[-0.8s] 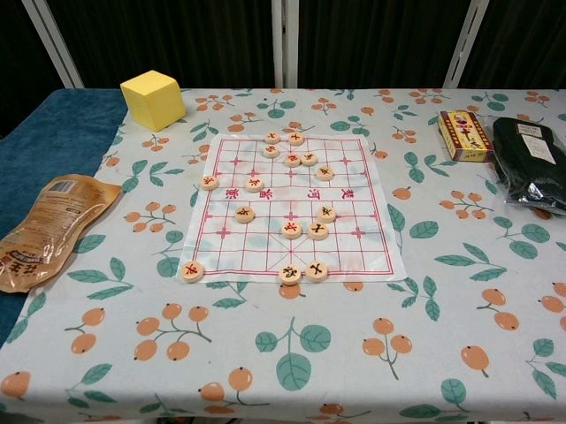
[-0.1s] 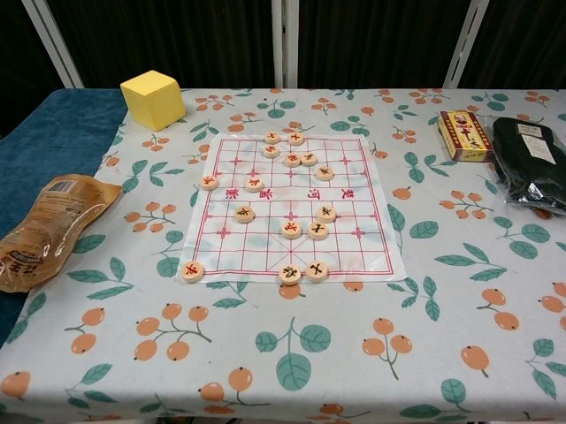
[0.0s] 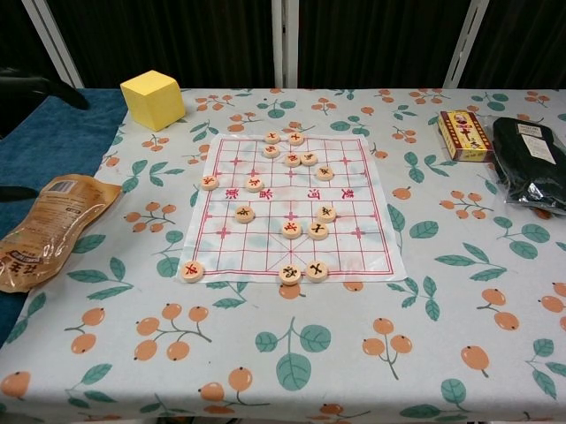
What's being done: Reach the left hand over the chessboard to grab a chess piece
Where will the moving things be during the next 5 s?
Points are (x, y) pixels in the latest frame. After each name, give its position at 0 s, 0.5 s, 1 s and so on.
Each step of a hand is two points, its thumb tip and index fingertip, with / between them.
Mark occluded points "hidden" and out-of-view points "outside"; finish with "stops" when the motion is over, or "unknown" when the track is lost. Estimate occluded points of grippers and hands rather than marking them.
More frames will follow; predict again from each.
round wooden chess piece with black character: (244, 214) (244, 214) (244, 214) (244, 214) (244, 214) (244, 214) (247, 205) (251, 199) stops
left robot hand: (37, 193)/(88, 108) (157, 221)/(196, 163) (197, 226)/(228, 182) (225, 231)/(249, 195) (234, 231)/(255, 201) (238, 225)/(252, 206) (242, 213)/(254, 197) (247, 206)/(258, 190) (248, 205)/(263, 187) (237, 189)/(259, 158) outside

